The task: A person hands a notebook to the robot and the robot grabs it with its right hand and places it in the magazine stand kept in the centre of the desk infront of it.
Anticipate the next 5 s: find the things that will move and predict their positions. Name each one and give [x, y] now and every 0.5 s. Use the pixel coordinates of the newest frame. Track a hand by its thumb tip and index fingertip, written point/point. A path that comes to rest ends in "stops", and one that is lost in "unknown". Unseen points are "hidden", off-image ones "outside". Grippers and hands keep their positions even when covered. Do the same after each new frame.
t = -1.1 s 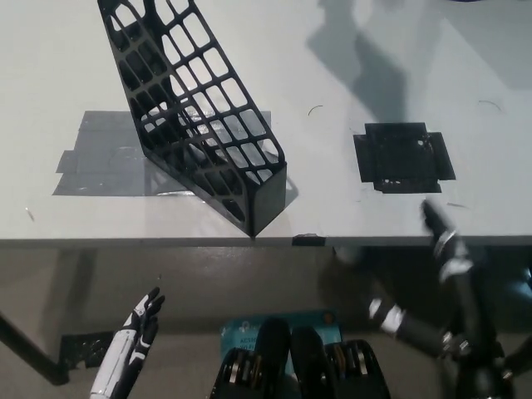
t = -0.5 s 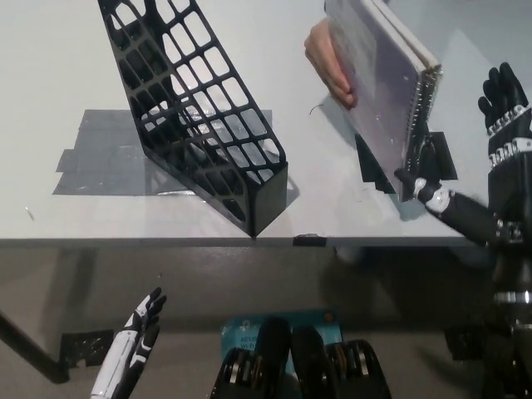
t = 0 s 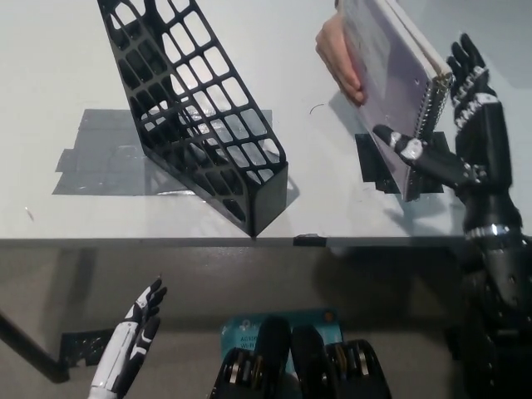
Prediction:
purple spiral notebook: [396, 81] [385, 80] [381, 82] [369, 98] [384, 78] [378, 12] [308, 1] [260, 2] [267, 2] [283, 0] [277, 0]
left robot hand: [158, 318]/[166, 288] [158, 312]/[166, 282] [158, 308]/[166, 278] [158, 307]/[166, 277] [158, 308]/[166, 278] [159, 313]/[168, 283] [159, 312]/[168, 283] [159, 312]/[167, 282] [159, 312]/[168, 282] [159, 310]/[168, 280] [160, 306]/[168, 276]
right robot hand: [374, 129]/[464, 34] [343, 100]/[419, 32] [347, 93]/[398, 48] [358, 94]/[395, 67] [383, 74]/[411, 58] [403, 0]/[432, 0] [336, 0]/[367, 0] [279, 0]/[312, 0] [284, 0]/[315, 0] [300, 0]/[332, 0] [297, 0]/[328, 0]
human hand: [378, 50]/[363, 100] [357, 53]/[342, 103] [353, 57]/[342, 106] [314, 71]/[277, 112] outside outside outside outside outside outside outside

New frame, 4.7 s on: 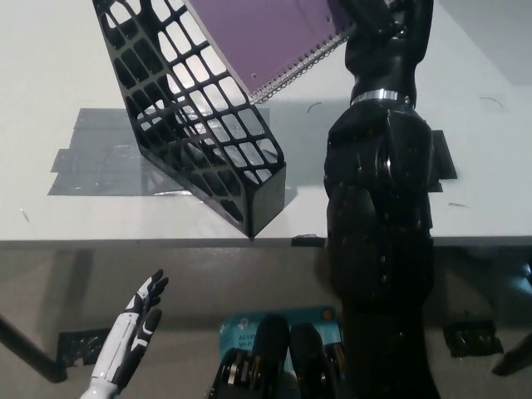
purple spiral notebook: [284, 0] [273, 0] [263, 5] [260, 14] [263, 34] [240, 53] [218, 75] [203, 91] [190, 94] [184, 94] [184, 94]
left robot hand: [160, 308]/[168, 278] [160, 305]/[169, 274] [160, 301]/[168, 269] [160, 297]/[168, 265] [160, 293]/[168, 261] [160, 288]/[169, 255] [161, 285]/[169, 252] [161, 279]/[169, 245] [162, 275]/[170, 240] [175, 295]/[185, 258] [188, 316]/[199, 276]
right robot hand: [303, 0]/[334, 0] [293, 0]/[324, 0] [282, 0]/[312, 0] [276, 0]/[305, 0] [269, 8]/[298, 3] [233, 32]/[265, 20] [216, 49]/[259, 13] [198, 64]/[272, 3] [224, 32]/[336, 0] [329, 136]/[438, 62] [415, 262]/[505, 125]

